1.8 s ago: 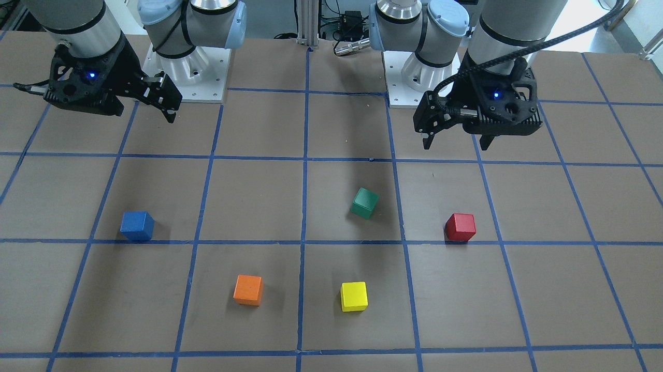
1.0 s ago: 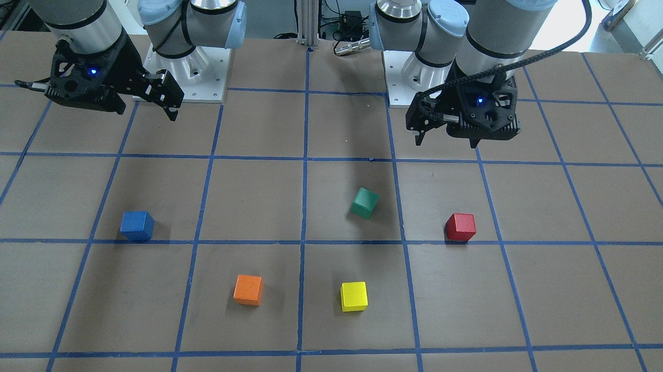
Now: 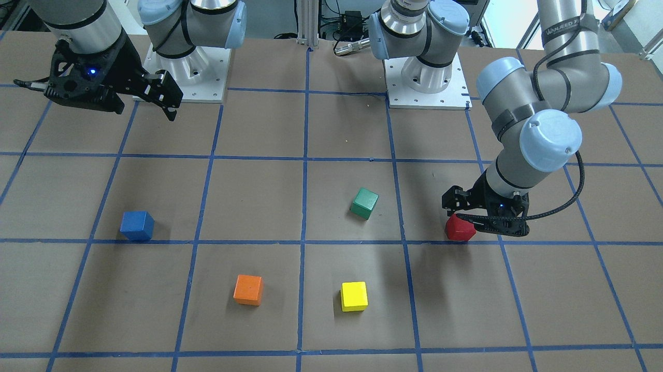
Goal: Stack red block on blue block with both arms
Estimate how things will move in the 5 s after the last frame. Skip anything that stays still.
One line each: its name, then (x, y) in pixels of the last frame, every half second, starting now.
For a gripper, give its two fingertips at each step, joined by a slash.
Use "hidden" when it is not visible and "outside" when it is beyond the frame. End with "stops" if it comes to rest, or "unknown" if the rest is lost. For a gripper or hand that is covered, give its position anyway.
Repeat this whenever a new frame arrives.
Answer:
red block: (460, 227) (463, 229) (465, 230) (455, 231) (388, 231) (322, 231) (299, 233) stops
robot's left gripper: (488, 217)/(449, 212) (482, 229)/(446, 224) (476, 234)/(446, 230) (473, 238)/(451, 235) (403, 237)/(379, 234) (324, 233)/(300, 232) (312, 236)/(290, 235) (323, 235)/(284, 233) (374, 211)/(329, 203) (459, 154)/(410, 142) (469, 134)/(417, 122)
robot's right gripper: (173, 117)/(125, 111) (172, 117)/(124, 111) (173, 118)/(125, 111) (173, 118)/(125, 112) (173, 118)/(125, 112) (172, 119)/(124, 113) (169, 126)/(121, 120) (169, 130)/(121, 123) (175, 145)/(129, 138) (196, 168)/(149, 164) (245, 192)/(200, 193)

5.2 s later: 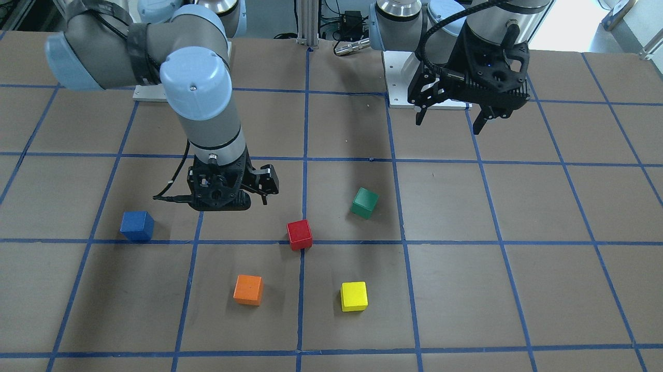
red block: (299, 235) (299, 235) (299, 235) (299, 235) (299, 234) (298, 233) (245, 213) (189, 199) (134, 191) (114, 193) (121, 202)
robot's left gripper: (472, 132)/(420, 124) (490, 130)/(437, 130) (484, 132)/(432, 133) (482, 132)/(430, 133) stops
robot's right gripper: (263, 200)/(219, 201) (302, 217)/(262, 220) (311, 223)/(273, 227) (316, 223)/(279, 227) (312, 224)/(283, 228) (308, 224)/(286, 226) (271, 205)/(246, 206) (195, 185)/(167, 184) (139, 179)/(112, 179) (126, 183)/(100, 184) (136, 193)/(110, 196)

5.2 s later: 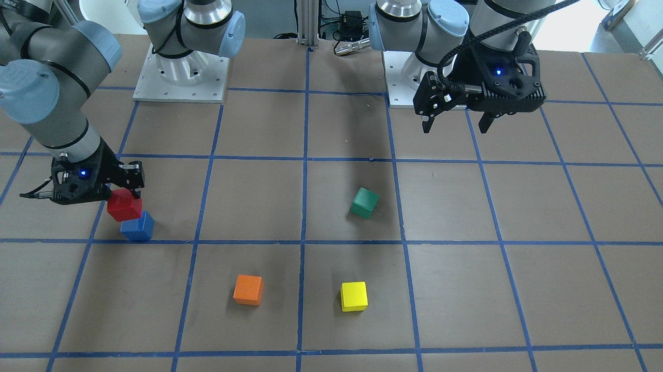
robot's right gripper: (138, 195)/(113, 199) (139, 203)/(114, 205) (140, 205)/(115, 207) (141, 207)/(116, 208) (141, 207)/(116, 208) (145, 204)/(104, 206) (131, 190)/(86, 191) (138, 153)/(89, 149) (180, 141)/(131, 137) (178, 134)/(128, 129) (179, 132)/(130, 127)

